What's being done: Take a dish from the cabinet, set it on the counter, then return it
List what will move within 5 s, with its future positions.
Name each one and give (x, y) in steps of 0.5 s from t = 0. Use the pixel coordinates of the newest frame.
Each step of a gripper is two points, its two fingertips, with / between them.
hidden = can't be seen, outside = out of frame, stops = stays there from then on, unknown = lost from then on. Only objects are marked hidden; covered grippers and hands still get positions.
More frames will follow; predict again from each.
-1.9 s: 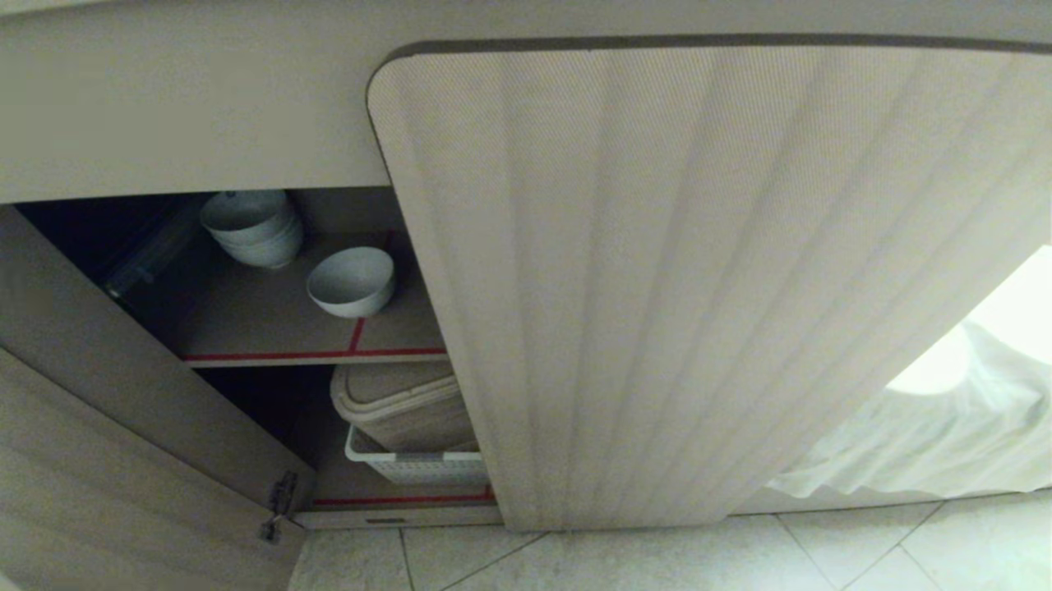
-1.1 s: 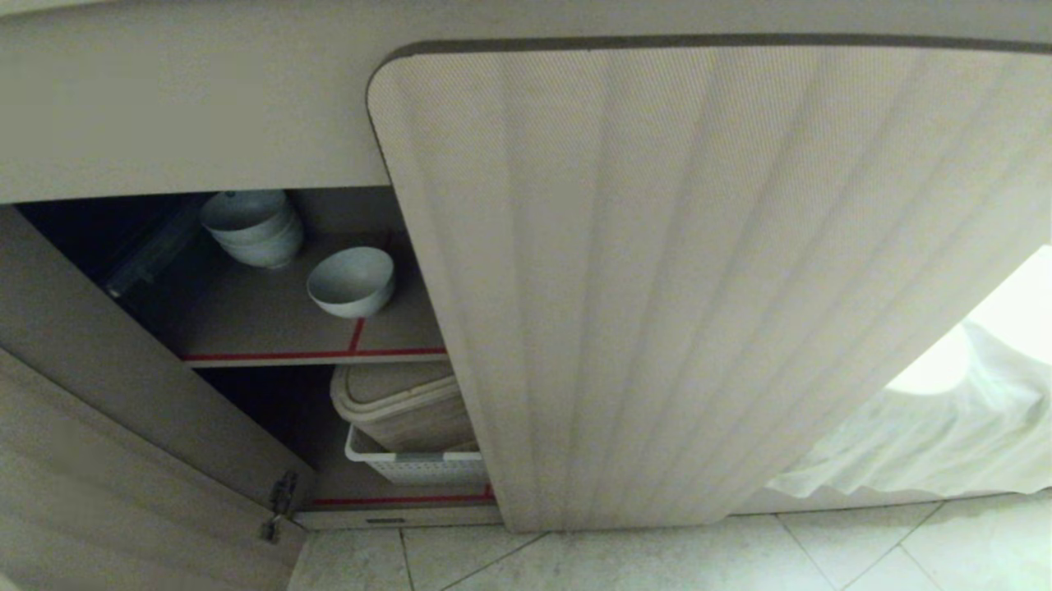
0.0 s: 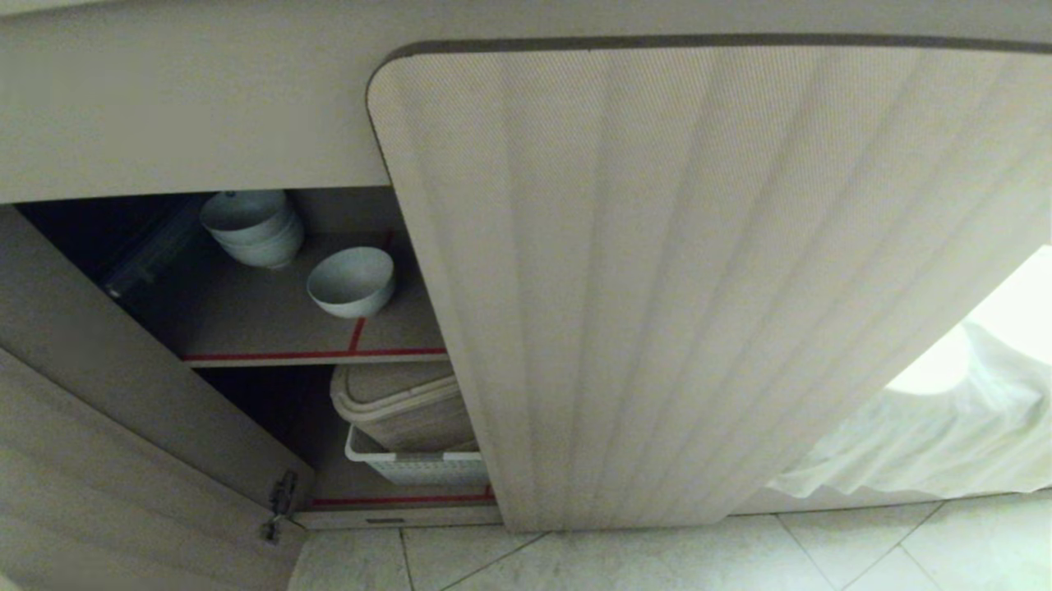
ribbed beige cabinet door: (107, 501) (121, 458) (120, 390) (126, 334) (134, 295) (136, 284) stops

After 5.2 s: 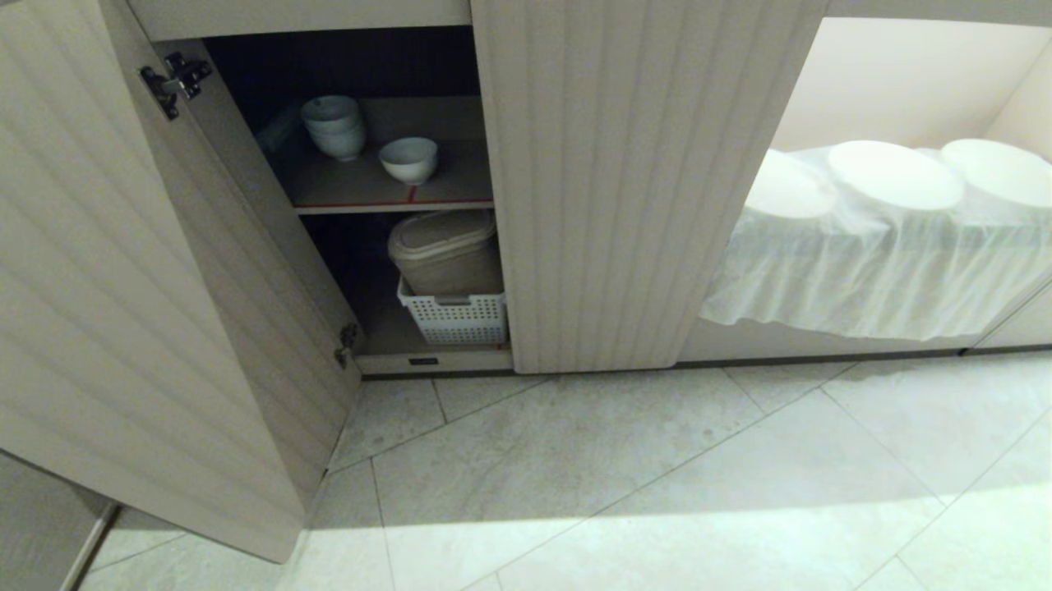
ribbed beige cabinet door: (136, 284) (136, 284) (136, 284) (136, 284) (136, 284) (136, 284) (135, 286) (140, 288) (174, 269) (196, 260) (197, 259)

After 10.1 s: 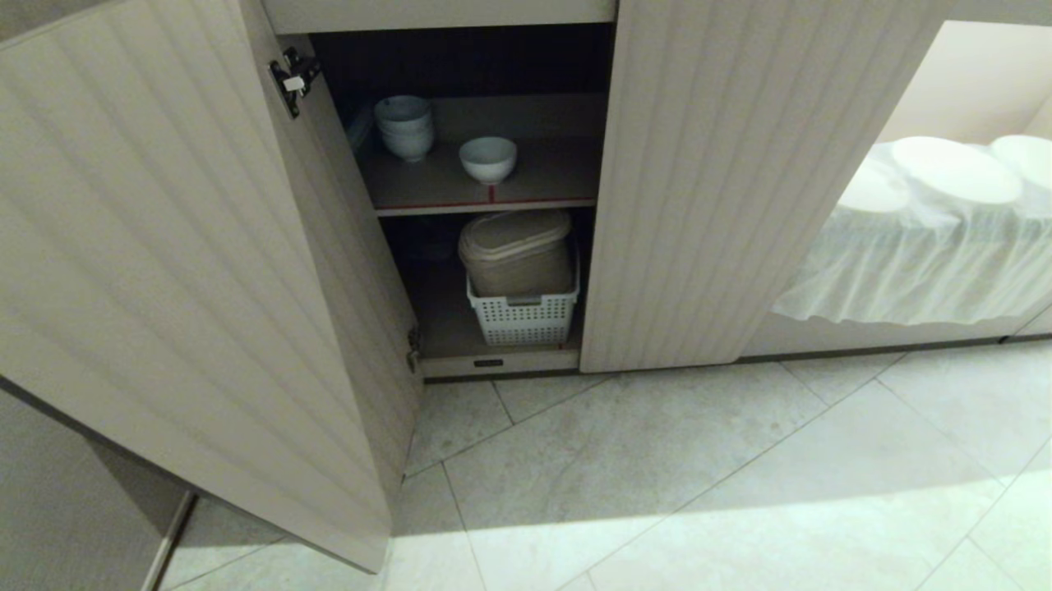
ribbed beige cabinet door: (199, 258) (205, 251) (213, 244) (223, 237) (254, 230) (307, 226) (385, 226) (424, 210) (448, 198) (456, 188) (456, 180)
robot's left gripper: outside outside (41, 320)/(42, 319) (93, 329)/(94, 329) (166, 283)/(167, 282) (266, 212)/(268, 211) (344, 189)/(346, 188) (413, 174)/(415, 174) (492, 172)/(494, 172) (546, 164)/(548, 163) (558, 151)/(560, 150)

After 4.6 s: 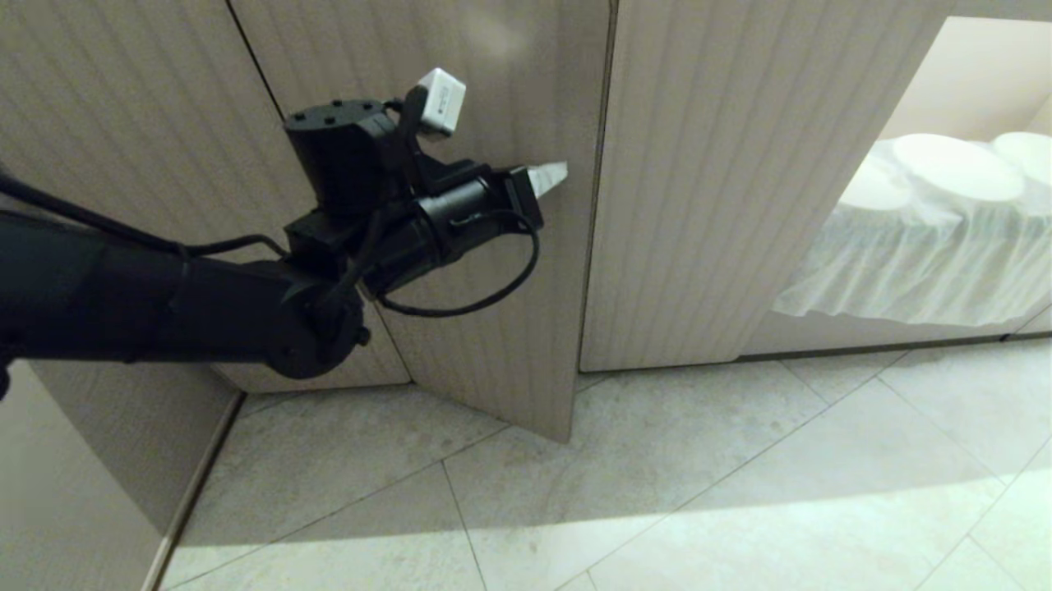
robot's left gripper: (551, 164)/(553, 164) (557, 144)/(559, 144) (534, 115)/(536, 115) (486, 132)/(487, 132) (435, 120)/(436, 121) (352, 98)/(354, 98) (284, 137)/(287, 138) (188, 242)/(191, 243) (101, 468)/(105, 469) outside outside

